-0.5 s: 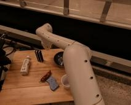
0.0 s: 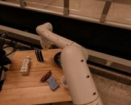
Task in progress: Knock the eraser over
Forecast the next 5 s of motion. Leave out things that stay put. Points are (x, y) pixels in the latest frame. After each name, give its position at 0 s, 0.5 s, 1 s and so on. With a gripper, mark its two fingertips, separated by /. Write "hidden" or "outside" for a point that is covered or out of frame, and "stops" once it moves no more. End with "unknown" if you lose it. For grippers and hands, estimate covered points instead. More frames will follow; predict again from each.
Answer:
robot's right gripper: (46, 50)/(47, 50) (45, 49)/(46, 49) (42, 51)/(43, 51) (44, 50)/(45, 50) (45, 50)/(46, 50) (46, 51)/(47, 51) (47, 50)/(48, 49) (43, 48)/(44, 48) (33, 51)/(34, 51) (34, 52)/(34, 52) (34, 52)/(35, 52)

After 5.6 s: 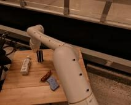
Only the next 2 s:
robot's right gripper: (35, 53)/(35, 52) (35, 53)/(36, 53) (34, 54)/(37, 52) (32, 54)/(39, 52) (32, 55)/(39, 52)

